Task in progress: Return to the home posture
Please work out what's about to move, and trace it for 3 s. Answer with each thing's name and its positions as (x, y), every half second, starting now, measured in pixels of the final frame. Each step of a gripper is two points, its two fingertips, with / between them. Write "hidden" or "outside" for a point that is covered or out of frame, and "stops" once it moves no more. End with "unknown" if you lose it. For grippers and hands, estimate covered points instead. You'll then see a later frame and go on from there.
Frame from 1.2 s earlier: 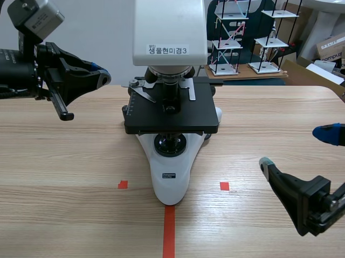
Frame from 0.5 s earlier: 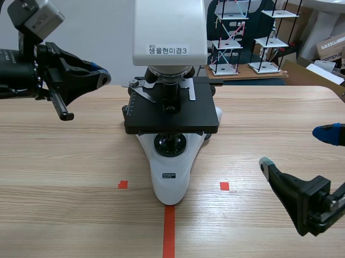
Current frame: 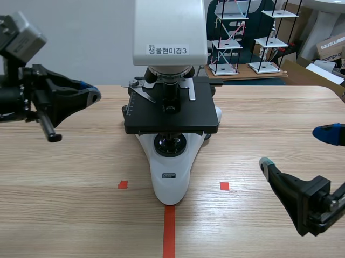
robot's left gripper: (95, 94)/(95, 94) (25, 107)/(25, 107) outside/(20, 203) outside/(15, 225) stops

